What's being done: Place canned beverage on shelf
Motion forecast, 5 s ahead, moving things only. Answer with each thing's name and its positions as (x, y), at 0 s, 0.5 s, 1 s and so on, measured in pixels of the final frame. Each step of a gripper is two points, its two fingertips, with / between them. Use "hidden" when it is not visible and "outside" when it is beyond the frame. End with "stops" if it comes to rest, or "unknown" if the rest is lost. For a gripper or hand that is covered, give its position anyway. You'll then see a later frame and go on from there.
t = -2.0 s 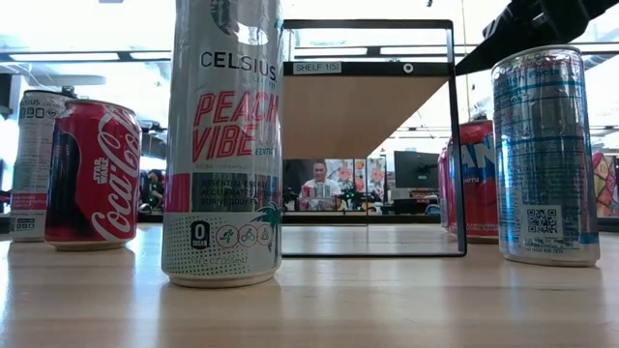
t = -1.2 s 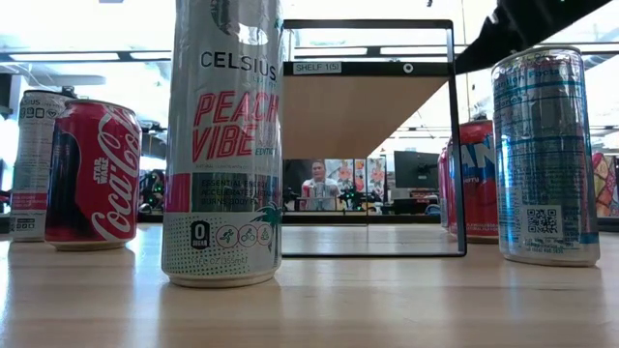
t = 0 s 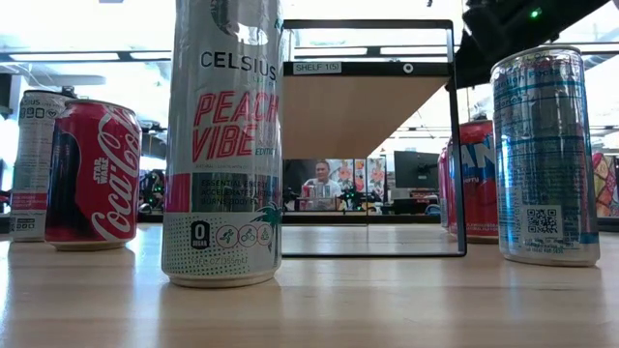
red Coca-Cola can: (462, 187) (462, 187) (462, 187) (462, 187) (462, 187) (462, 187) (462, 187) (462, 187) (461, 182) (451, 148) (429, 81)
robot's right gripper: (435, 83)/(445, 88) (433, 80)/(442, 87) (434, 90)/(442, 102) (457, 120)/(460, 124) (462, 127)/(460, 126) (457, 136)/(457, 138) (458, 151)/(460, 151) (458, 165)/(460, 163) (458, 163)/(461, 161) (444, 116)/(447, 120) (420, 48)/(421, 62)

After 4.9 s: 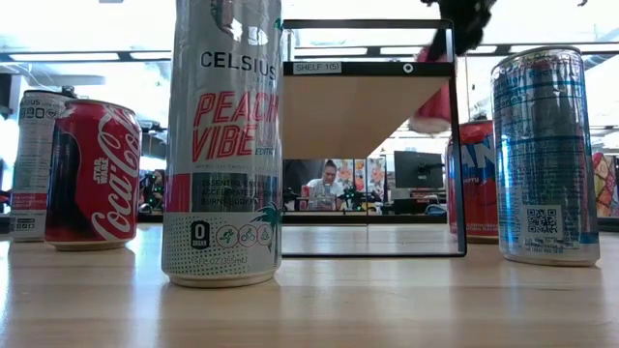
red Coca-Cola can: (435, 89) (406, 51) (383, 33) (377, 24) (372, 27) (367, 33) (363, 35) stops
robot's right gripper: (428, 59)/(430, 70) (402, 25)/(401, 42) (378, 19)/(381, 38) (374, 5)/(381, 29) (368, 5)/(374, 30) (362, 19)/(369, 38) (358, 28)/(365, 46) (354, 19)/(361, 41) outside/(355, 19) outside outside

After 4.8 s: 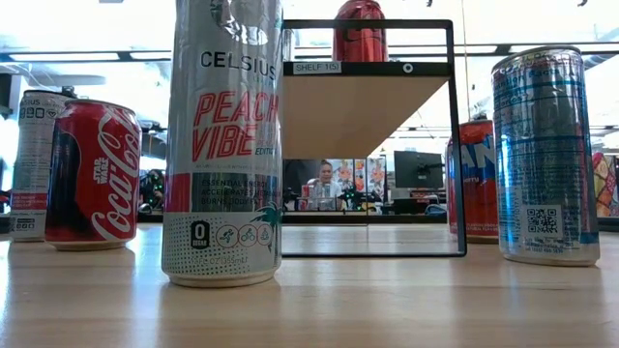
red Coca-Cola can: (360, 38) (360, 38) (360, 38) (345, 35) (326, 32) (315, 32) (313, 32) (303, 28) (293, 26) (286, 24) (280, 24)
robot's right gripper: outside (413, 18)/(410, 25) (396, 65)/(396, 65) (376, 68)/(376, 69) (356, 77)/(356, 77) (346, 69)/(346, 69) (345, 71)/(345, 71) (328, 72)/(328, 72) (320, 60)/(320, 60) (317, 45)/(317, 45) (323, 46)/(323, 46)

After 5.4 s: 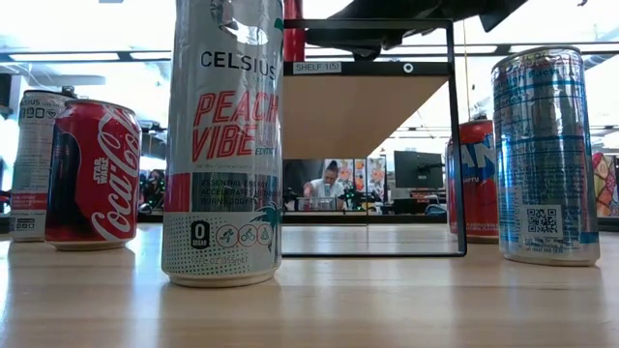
robot's left gripper: outside outside outside outside outside outside (236, 4)/(236, 4) (225, 14)/(225, 14) (229, 19)/(229, 19) (228, 20)/(228, 20) outside
robot's right gripper: (309, 41)/(309, 41) (301, 46)/(301, 46) (311, 36)/(311, 36) (309, 30)/(309, 31) (309, 30)/(309, 30) (309, 31)/(309, 31) (301, 34)/(301, 34) (307, 49)/(307, 49) (296, 46)/(296, 46) (299, 44)/(299, 44) (333, 46)/(333, 46)

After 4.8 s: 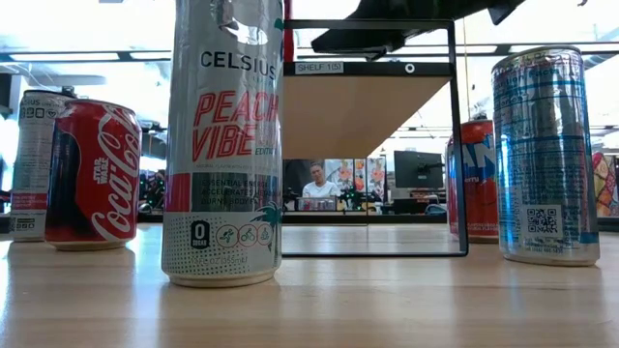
robot's left gripper: outside outside outside outside outside (234, 1)/(234, 1) (237, 7)/(237, 7) stops
robot's right gripper: (317, 50)/(317, 50) (350, 34)/(350, 34) (381, 48)/(381, 48) (431, 67)/(431, 67) (447, 104)/(447, 104) (462, 118)/(462, 118) (449, 113)/(449, 113) (467, 113)/(467, 113) (465, 113)/(465, 113) (460, 113)/(466, 114) (452, 125)/(467, 127)

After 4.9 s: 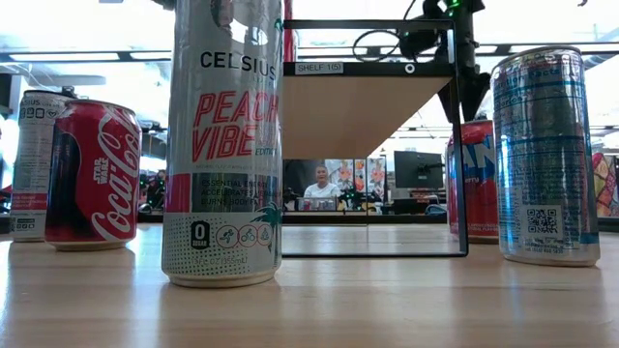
slim white Celsius can: hidden hidden hidden hidden hidden hidden (459, 181) (444, 134) (413, 44) (372, 6) hidden
robot's left gripper: (238, 8)/(238, 8) (238, 9)/(238, 9) (238, 10)/(238, 10) (238, 10)/(238, 10) (238, 12)/(238, 12) (238, 13)/(238, 13) (238, 12)/(238, 12) (239, 2)/(239, 2) outside outside outside
robot's right gripper: (454, 121)/(468, 122) (451, 140)/(468, 141) (458, 140)/(474, 137) (455, 138)/(472, 137) (453, 140)/(471, 139) (454, 158)/(472, 157) (460, 165)/(472, 164) (447, 119)/(461, 121) (421, 26)/(432, 41) outside outside

